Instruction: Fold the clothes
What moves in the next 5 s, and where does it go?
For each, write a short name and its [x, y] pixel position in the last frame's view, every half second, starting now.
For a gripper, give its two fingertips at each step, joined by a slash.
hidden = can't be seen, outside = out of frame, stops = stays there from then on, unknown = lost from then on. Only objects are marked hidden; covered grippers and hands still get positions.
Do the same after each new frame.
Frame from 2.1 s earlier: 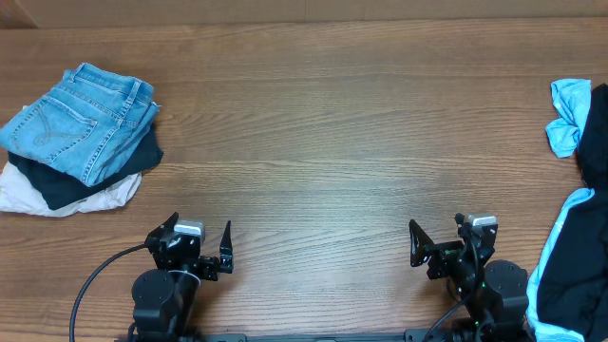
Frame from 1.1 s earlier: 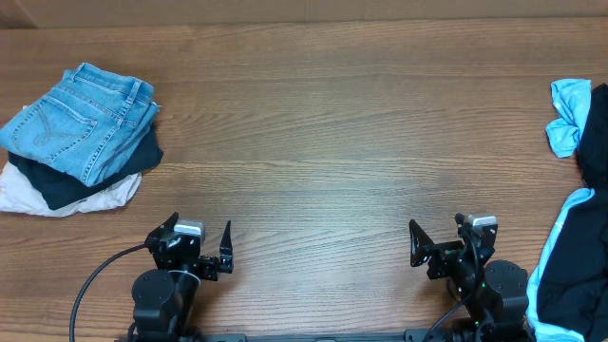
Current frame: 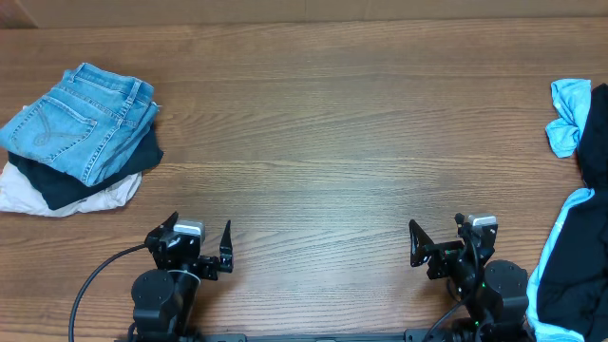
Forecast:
black t-shirt: [587, 237] [587, 237] [587, 237] [587, 237] [587, 237] [583, 230] [531, 197] [354, 196] [319, 197] stops
light blue garment: [573, 198] [573, 198] [573, 198] [573, 198] [573, 198] [569, 197] [540, 190] [469, 165] [454, 160] [470, 176] [516, 180]
robot's left gripper: [178, 214]/[227, 221] [203, 208]/[249, 225] [188, 156]/[240, 165] [215, 149]/[260, 153] [221, 153]/[264, 157] [221, 151]/[264, 156] [220, 144]/[263, 150] [143, 106]/[209, 113] [138, 107]/[204, 114] stops
robot's right gripper: [410, 224]/[455, 216] [391, 226]/[424, 203] [400, 177]/[441, 184] [519, 120]/[551, 154] outside outside [453, 111]/[453, 111] [242, 197]/[243, 197] [389, 92]/[419, 99] [452, 143]/[453, 144] outside

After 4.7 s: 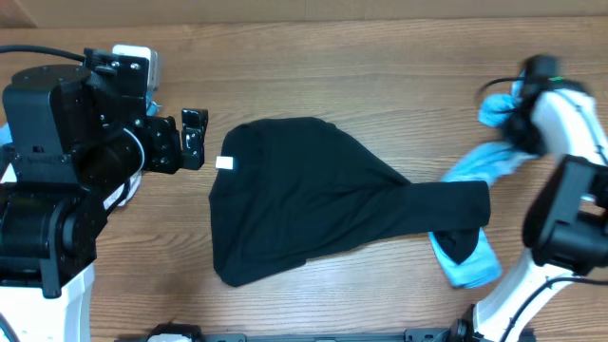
black t-shirt: [320, 199] [318, 199] [317, 199] [317, 199] [317, 199] [317, 199] [318, 198] [319, 198] [284, 205] [260, 212] [252, 218]
light blue garment: [481, 186] [539, 176] [559, 173] stops
robot's left gripper: [137, 106]/[204, 114] [137, 105]/[204, 113] [157, 130]/[216, 134] [200, 175]/[236, 172] [211, 245]/[257, 232] [238, 285]/[264, 270] [237, 268]/[253, 261] [229, 280]/[245, 271] [186, 227]/[186, 227] [144, 225]/[146, 223] [141, 222]/[148, 218]
robot's right gripper: [539, 147]/[540, 148] outside [493, 85]/[524, 112] [405, 105]/[445, 117] [410, 111]/[454, 122] [410, 109]/[454, 120] [413, 109]/[458, 119] [413, 109]/[458, 119] [435, 110]/[481, 124] [427, 152]/[457, 166] [371, 169]/[407, 174]

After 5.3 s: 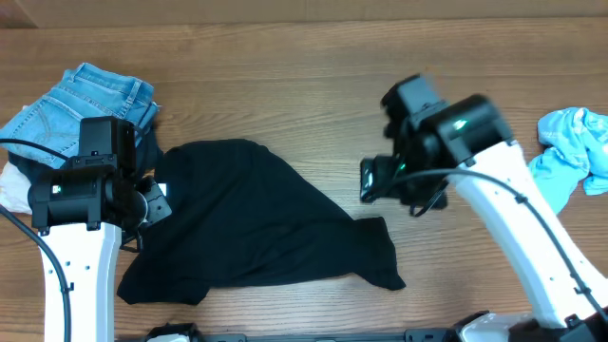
black t-shirt: [245, 223] [245, 223] [245, 223] [247, 222] [251, 218] [252, 217] [252, 217] [252, 216] [252, 215] [271, 197] [318, 153]
robot's left gripper: [138, 223]/[151, 216] [132, 221]/[156, 208] [129, 220]/[159, 205] [129, 219]/[159, 203] [137, 227]/[177, 208] [232, 277]/[260, 270] [232, 278]/[259, 276] [237, 282]/[238, 282] [243, 268]/[260, 268] [251, 243]/[251, 243] [247, 144]/[247, 144]
robot's right gripper: [363, 201]/[409, 203] [356, 266]/[393, 271] [353, 264]/[374, 269] [376, 238]/[376, 238] [383, 215]/[383, 215] [383, 196]/[383, 196] [383, 195]/[383, 195] [386, 194]/[387, 194] [387, 194]/[387, 194] [413, 168]/[413, 168] [494, 92]/[495, 92]

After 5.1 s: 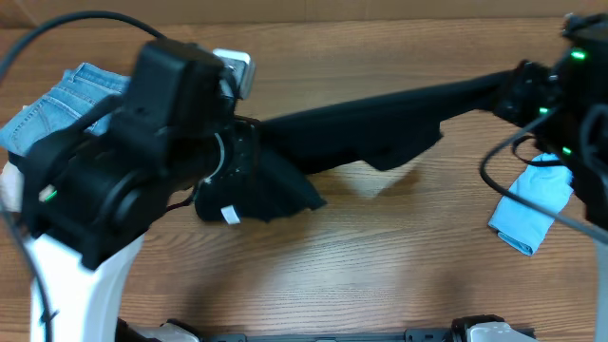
black t-shirt: [328, 144] [361, 138] [325, 67] [359, 112] [380, 123] [380, 123] [378, 121] [353, 128] [333, 141] [331, 150] [335, 158]
robot's left gripper: [245, 134]/[245, 134] [238, 73]/[238, 74] outside [242, 86]/[256, 93] [287, 138]/[311, 148] [353, 229]/[382, 246] [327, 217]/[327, 217] [209, 186]/[209, 186] [200, 188]/[201, 188] [199, 185]/[202, 184] [202, 167]/[228, 165]
robot's right gripper: [511, 79]/[512, 79] [531, 43]/[532, 43] outside [487, 77]/[506, 83] [479, 77]/[530, 91] [484, 75]/[535, 93] [484, 75]/[535, 93] [463, 94]/[511, 112] [413, 205]/[448, 221] [423, 238]/[423, 239] [483, 235]/[485, 236]

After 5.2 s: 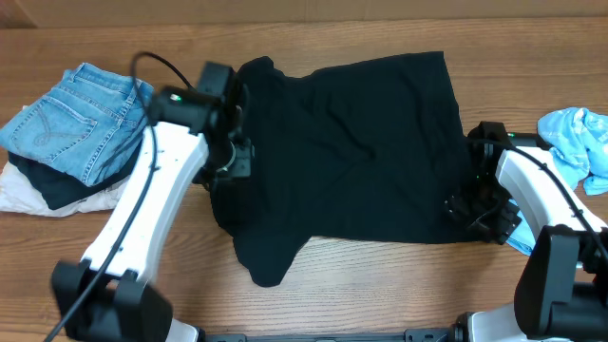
black t-shirt: [337, 161] [333, 168] [329, 174] [325, 180] [323, 185] [323, 185] [323, 187] [324, 189] [326, 191] [326, 190] [325, 184]
robot's left gripper: [220, 179]/[247, 178] [258, 188]/[261, 187] [233, 246]/[233, 246] [212, 255]/[212, 255] [186, 122]/[210, 116] [238, 130]/[249, 128] [215, 163]/[219, 162] [209, 93]/[240, 92] [258, 93]/[280, 100] [277, 92]/[280, 93] [269, 64]/[270, 64]
robot's right gripper: [457, 220]/[492, 242] [424, 153]/[424, 153] [434, 144]/[435, 145] [463, 196]/[463, 196] [450, 81]/[456, 85] [413, 99]/[416, 100] [453, 119]/[453, 119] [450, 77]/[466, 88] [391, 113]/[408, 121] [383, 123]/[401, 129] [393, 146]/[393, 146]

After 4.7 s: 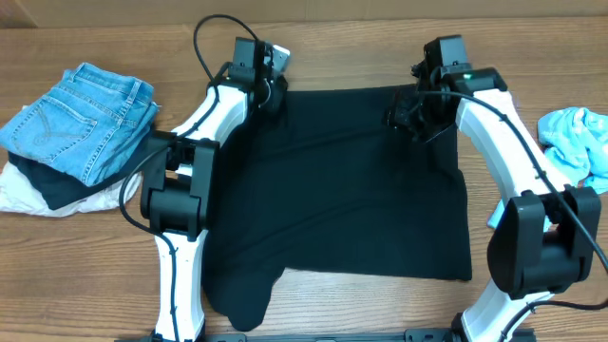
robot's left gripper: [275, 88]/[275, 88] [258, 65]/[258, 65] [190, 45]/[215, 49] [240, 74]/[262, 79] [234, 60]/[234, 60] [182, 37]/[212, 38] [230, 102]/[246, 103] [216, 128]/[234, 126] [232, 147]/[247, 147] [236, 237]/[258, 233] [245, 285]/[249, 284]
robot's right gripper: [386, 121]/[403, 127] [398, 150]/[398, 150] [410, 159]/[410, 160] [411, 161]/[411, 161] [412, 162]/[412, 162] [413, 163]/[413, 163] [415, 166]/[416, 166] [453, 126]/[453, 127] [443, 177]/[446, 179] [427, 211]/[440, 219] [439, 236]/[439, 236]

